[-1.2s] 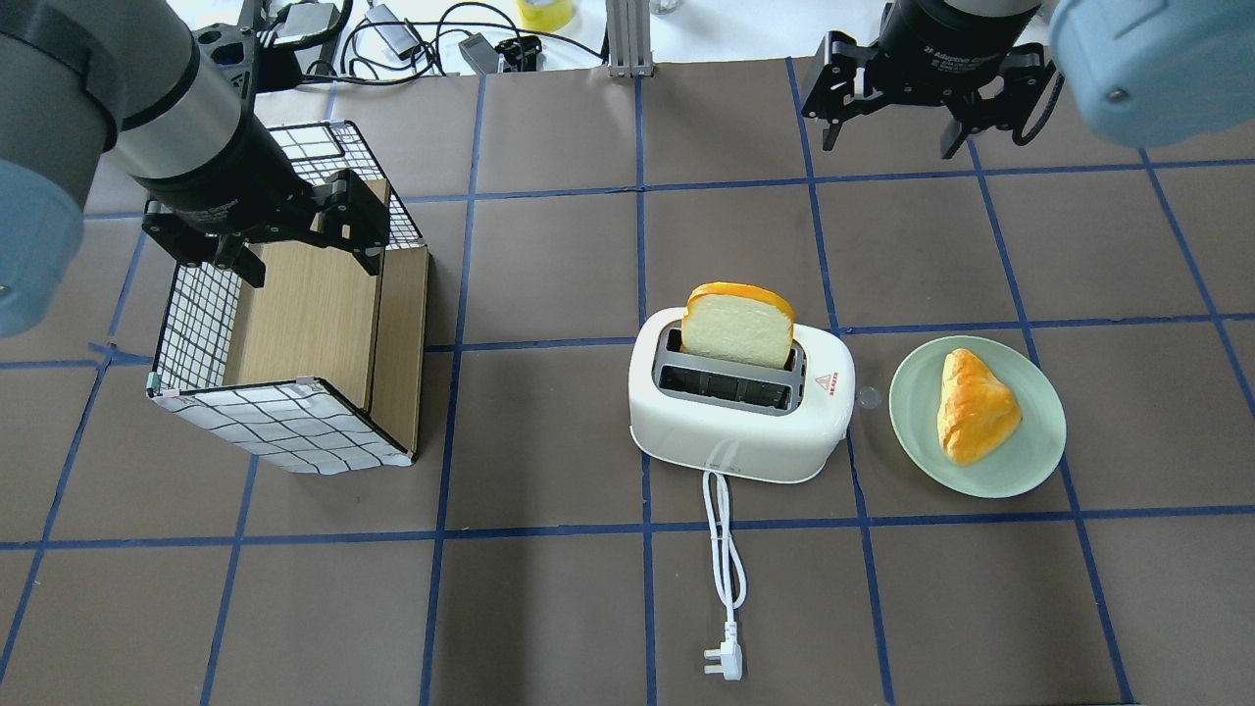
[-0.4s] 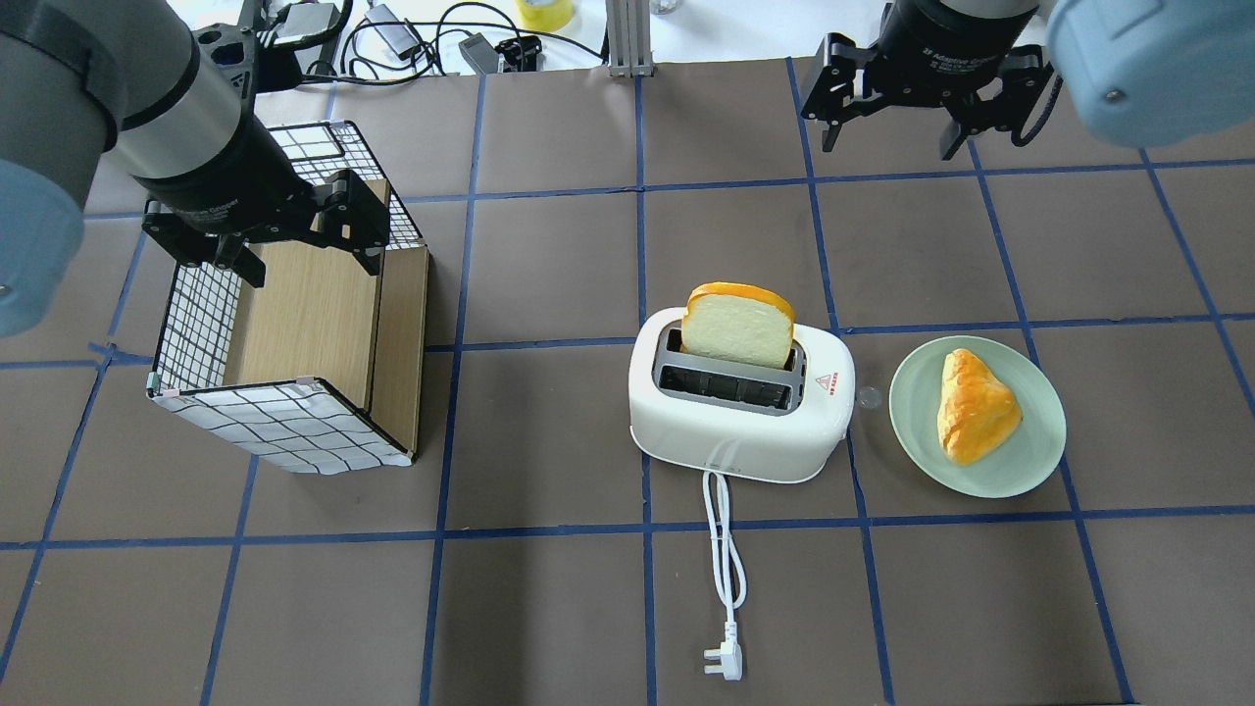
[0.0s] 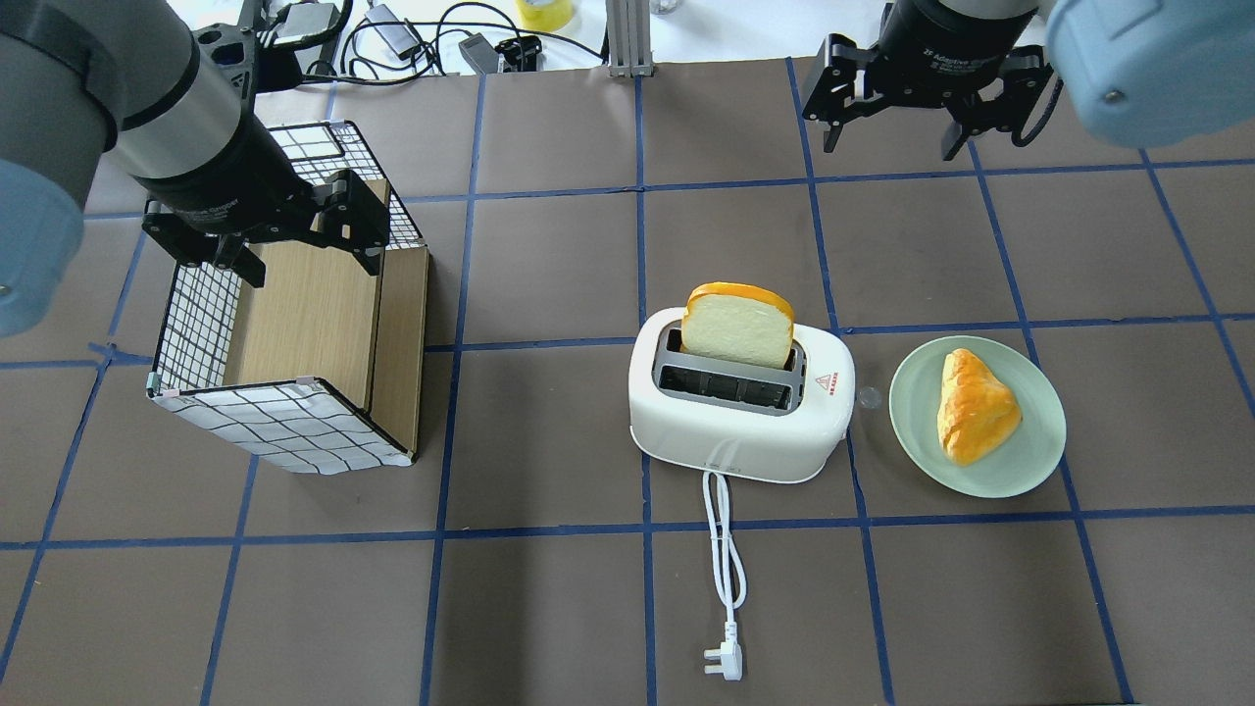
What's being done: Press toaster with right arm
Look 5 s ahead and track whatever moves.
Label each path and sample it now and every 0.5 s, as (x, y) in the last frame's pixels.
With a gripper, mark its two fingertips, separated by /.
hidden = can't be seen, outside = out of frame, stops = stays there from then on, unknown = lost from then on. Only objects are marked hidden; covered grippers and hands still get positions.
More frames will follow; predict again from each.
slice of bread: (737, 333) (737, 333) (737, 333) (737, 333) (737, 333) (737, 333) (737, 333) (737, 335) (738, 342) (739, 353) (737, 360)
robot's right gripper: (858, 118)/(976, 121) (876, 139)/(964, 140) (912, 191)/(912, 191) (941, 242)/(941, 242) (931, 305)/(931, 305) (928, 371)/(928, 371) (912, 390)/(912, 390) (908, 392)/(908, 392) (905, 402)/(905, 402) stops

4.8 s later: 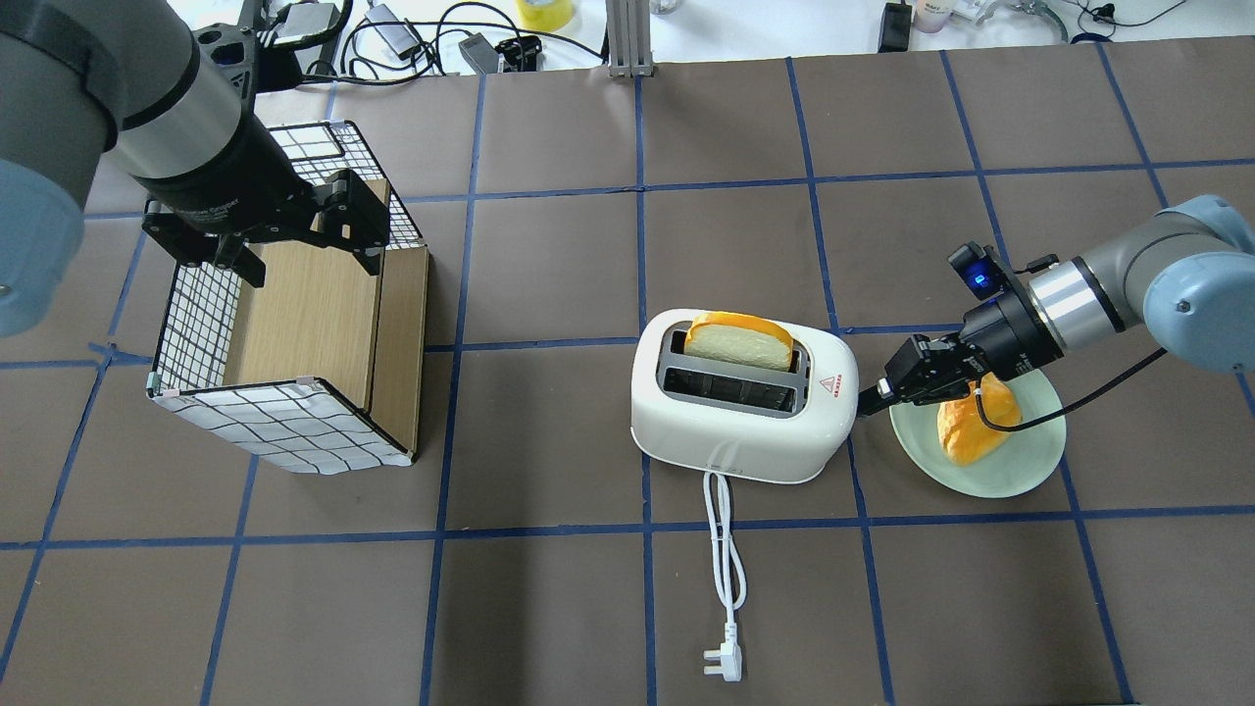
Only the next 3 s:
robot's right gripper: (905, 409)/(905, 409) (904, 419)/(904, 419) (921, 405)/(921, 405) (1003, 333)/(1003, 333) (1037, 233)/(1038, 233) (937, 171)/(1012, 162) (875, 153)/(996, 134)

